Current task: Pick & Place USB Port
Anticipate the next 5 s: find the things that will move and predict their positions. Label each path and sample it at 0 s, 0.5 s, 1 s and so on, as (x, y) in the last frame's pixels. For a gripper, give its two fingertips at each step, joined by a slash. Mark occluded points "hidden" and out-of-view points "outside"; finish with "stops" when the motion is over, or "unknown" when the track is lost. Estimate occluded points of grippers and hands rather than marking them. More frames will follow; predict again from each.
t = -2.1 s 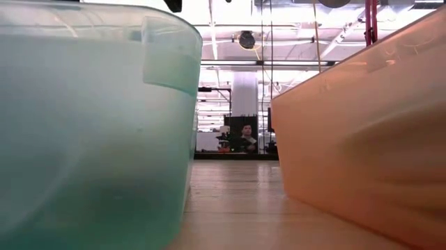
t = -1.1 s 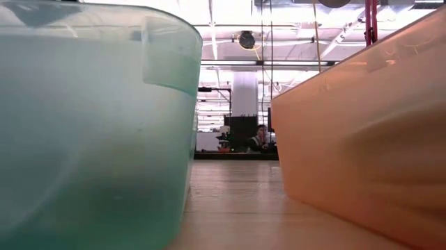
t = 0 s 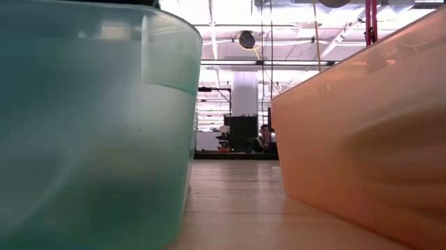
translucent teal plastic bin: (93, 128) (103, 135) stops
left gripper: (31, 142)/(63, 139) (59, 146)/(87, 142) (128, 24)/(134, 22) outside (86, 17)/(92, 17) outside outside outside outside outside outside
right gripper: outside outside outside (274, 6)/(275, 10) (288, 72)/(291, 75) (321, 85)/(325, 88) (345, 95)/(349, 99) (359, 101)/(363, 104) (356, 98)/(360, 101) (349, 92)/(353, 96) (347, 90)/(351, 93)

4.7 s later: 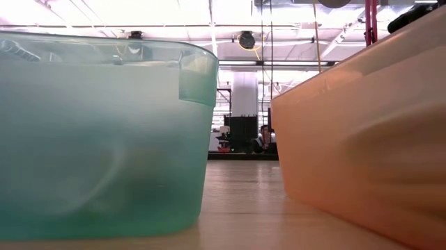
left gripper: outside outside outside outside outside outside (28, 132)/(59, 132) (34, 136)/(66, 134) (42, 140)/(73, 138) (49, 142)/(79, 139) (55, 142)/(83, 139)
right gripper: (347, 90)/(351, 94) (347, 89)/(351, 93) (345, 82)/(350, 89) (344, 65)/(353, 89) (344, 56)/(355, 90) stops

